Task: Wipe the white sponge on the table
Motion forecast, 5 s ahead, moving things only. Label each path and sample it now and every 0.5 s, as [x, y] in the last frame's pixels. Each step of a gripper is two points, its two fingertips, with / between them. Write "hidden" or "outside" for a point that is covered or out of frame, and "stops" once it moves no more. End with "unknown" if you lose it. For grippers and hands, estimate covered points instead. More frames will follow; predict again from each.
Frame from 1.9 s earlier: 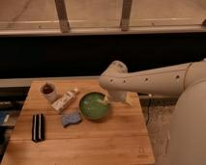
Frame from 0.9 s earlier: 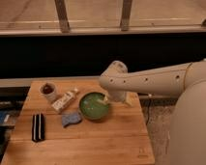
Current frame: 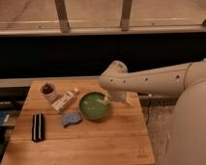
robot's right gripper: [106, 104]/[129, 105] [102, 106]/[124, 106] [90, 106]/[111, 106] [77, 107]/[99, 107] [77, 107]/[100, 106] [67, 114]/[90, 109] [61, 120]/[84, 113] [55, 126]/[77, 117] [53, 128]/[76, 120] [52, 127]/[74, 120] [52, 126]/[73, 116]

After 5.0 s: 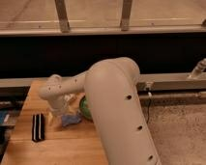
blue-grey sponge: [72, 119] [72, 119] [71, 119] [70, 119] [73, 120] [77, 122] [82, 123] [85, 122] [83, 118] [75, 126] [74, 133]
green bowl: [95, 106] [95, 106] hidden hidden hidden hidden [95, 106] [97, 104] [98, 100] stops
robot's right gripper: [52, 126]/[73, 116] [53, 124]/[73, 114] [57, 123]/[75, 114] [64, 121]/[70, 118] [65, 118]/[66, 117] [65, 115]/[67, 115] [74, 121]/[76, 121] [81, 121]/[82, 121] [76, 115]/[77, 114] [66, 126]/[67, 126] [67, 134]/[68, 134]

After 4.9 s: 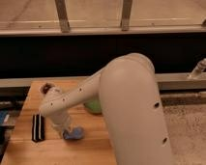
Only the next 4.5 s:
blue-grey sponge: [74, 134] [74, 129] [74, 124] [71, 124] [66, 138] [73, 135] [80, 122] [80, 115] [71, 129] [70, 139]
robot's right gripper: [65, 134]/[66, 134] [75, 123]/[77, 122] [75, 115]/[77, 114] [64, 123]/[65, 123] [56, 140]/[57, 139] [63, 138]/[64, 137] [75, 119]/[76, 118] [73, 114]/[74, 113] [63, 128]/[64, 127] [61, 140]/[62, 139]

